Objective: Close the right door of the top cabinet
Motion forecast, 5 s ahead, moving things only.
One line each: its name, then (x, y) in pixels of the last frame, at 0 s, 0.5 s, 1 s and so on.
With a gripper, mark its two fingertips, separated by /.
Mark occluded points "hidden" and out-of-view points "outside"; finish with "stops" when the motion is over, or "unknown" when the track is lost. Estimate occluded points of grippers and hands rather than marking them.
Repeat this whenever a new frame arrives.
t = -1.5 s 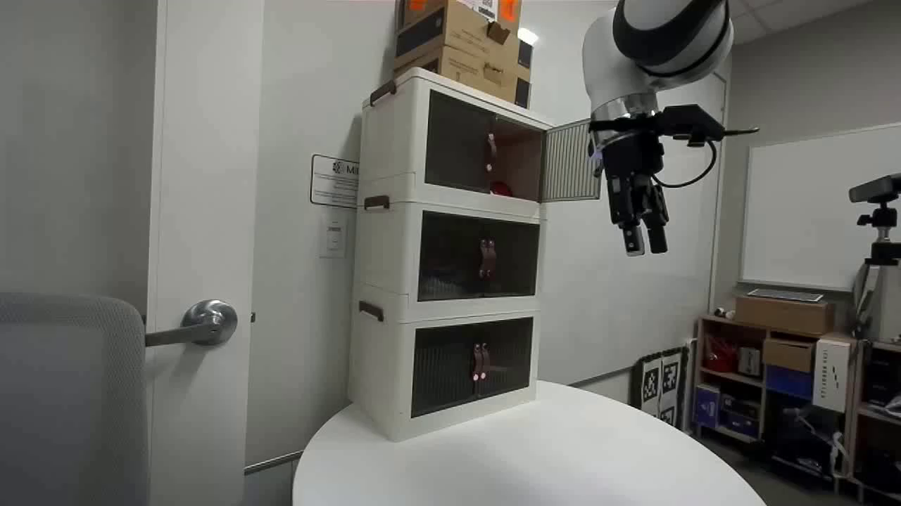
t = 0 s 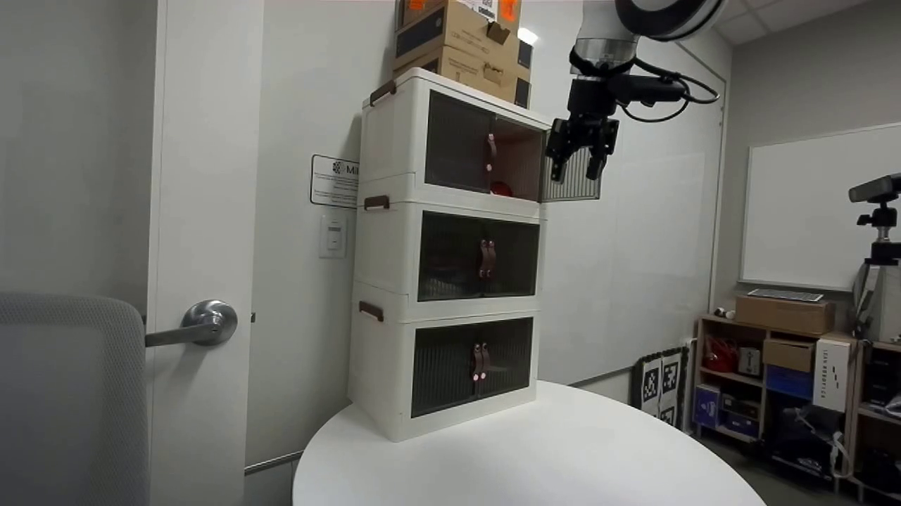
ribbed translucent cabinet door: (573, 159) (573, 159) (573, 159) (573, 159) (573, 159) (573, 159) (572, 159) (571, 159) (559, 158) (541, 156) (534, 155)
gripper: (589, 179)/(557, 185) (612, 163)/(583, 165) (642, 151)/(622, 153) (667, 152)/(651, 156) (677, 147)/(658, 151) (645, 138)/(627, 140) (606, 138)/(596, 140) (602, 141)/(594, 143) (571, 132)/(564, 134) (537, 127)/(524, 130) (533, 161)/(516, 163)

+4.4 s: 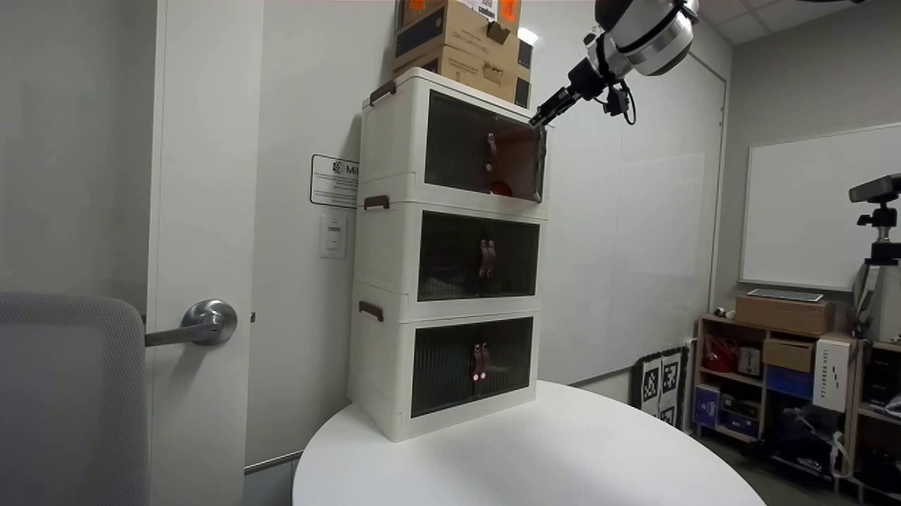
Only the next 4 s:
ribbed translucent cabinet door: (542, 156) (536, 155) (526, 157) stops
gripper: (541, 125)/(530, 128) (534, 155)/(517, 158) (521, 162)/(504, 164) (504, 149)/(486, 150) (496, 156)/(478, 157) (490, 161)/(472, 161) (509, 152)/(490, 148) (563, 163)/(537, 159) (592, 175)/(559, 169)

